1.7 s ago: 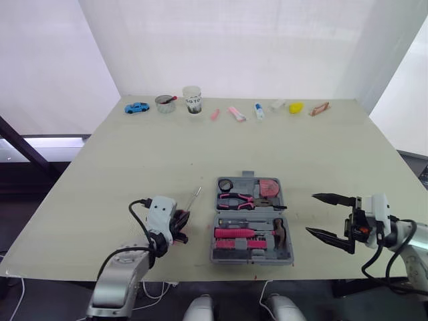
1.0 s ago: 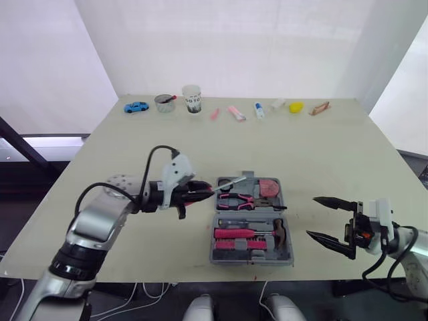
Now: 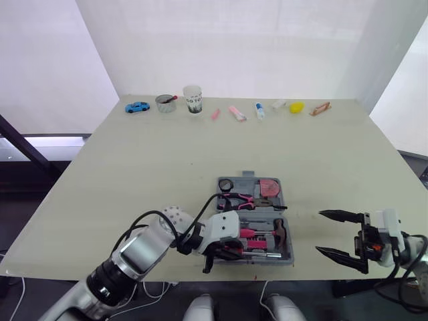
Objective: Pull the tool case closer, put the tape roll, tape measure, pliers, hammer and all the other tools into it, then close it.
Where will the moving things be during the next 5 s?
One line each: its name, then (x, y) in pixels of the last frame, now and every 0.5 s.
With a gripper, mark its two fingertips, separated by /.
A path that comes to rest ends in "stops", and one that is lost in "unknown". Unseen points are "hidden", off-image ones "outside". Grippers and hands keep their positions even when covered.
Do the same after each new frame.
pink-handled bit screwdriver: (243, 253) (247, 255) (253, 255) stops
left gripper: (243, 249)/(243, 257) (248, 251)/(249, 258) (254, 251)/(255, 259) (256, 247)/(257, 261) (257, 242)/(259, 262) (260, 238)/(261, 252) (258, 243)/(258, 248) (257, 252)/(257, 255) (259, 249)/(259, 251) (235, 197)/(235, 199) (165, 212)/(182, 229)
right gripper: (318, 213)/(315, 247) (321, 215)/(318, 250) (321, 216)/(318, 250) (321, 216)/(317, 249) (320, 216)/(316, 249) (320, 215)/(316, 248) (320, 214)/(315, 247) (320, 215)/(315, 248) (321, 215)/(315, 248) (332, 209)/(322, 235) (353, 219)/(338, 239)

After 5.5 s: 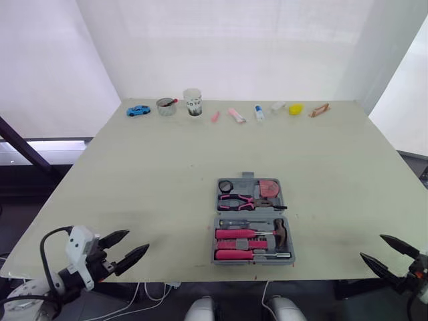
pink-handled bit screwdriver: (251, 255) (251, 255) (251, 255) (251, 255) (251, 255) (251, 256) (252, 260) (252, 268) stops
grey tool case: (251, 221) (251, 221) (251, 221) (251, 221) (251, 221) (251, 222) (252, 225) (252, 232) stops
black tape roll: (225, 187) (225, 187) (225, 187) (225, 187) (225, 187) (225, 187) (225, 189) (225, 193) stops
pink and black pliers: (243, 202) (243, 202) (243, 202) (243, 202) (243, 202) (243, 202) (244, 205) (244, 211) stops
pink-handled hammer: (252, 233) (252, 233) (252, 233) (252, 233) (252, 233) (252, 234) (252, 237) (253, 244) stops
left gripper: (129, 231)/(149, 245) (152, 213)/(168, 229) (189, 209)/(189, 211) (206, 216)/(206, 218) (211, 216)/(211, 218) (216, 215)/(216, 217) (220, 216)/(219, 218) (220, 222)/(219, 224) (220, 225)/(219, 227) (223, 232)/(222, 234) (227, 243)/(226, 246)
right gripper: (380, 235)/(360, 253) (356, 219)/(338, 237) (308, 212)/(307, 214) (288, 214)/(288, 216) (282, 214)/(282, 216) (279, 214)/(280, 216) (279, 217)/(280, 218) (281, 222)/(282, 223) (282, 224)/(282, 226) (285, 214)/(282, 218) (292, 196)/(283, 203)

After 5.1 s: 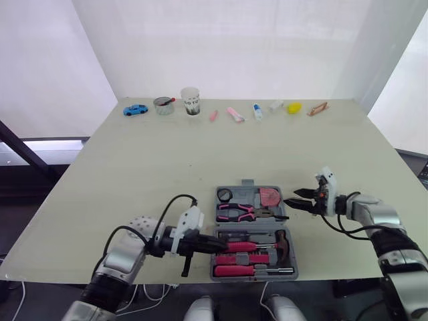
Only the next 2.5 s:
grey tool case: (252, 234) (252, 234) (249, 233) (250, 231) (252, 245) (252, 253)
left gripper: (228, 245)/(227, 248) (237, 256)/(237, 259) (237, 257)/(237, 261) (240, 257)/(239, 261) (201, 258)/(201, 261) (166, 219)/(177, 236)
right gripper: (293, 192)/(283, 201) (277, 195)/(274, 197) (265, 196)/(263, 196) (265, 187)/(263, 189) (273, 201)/(280, 208) (316, 208)/(309, 225)

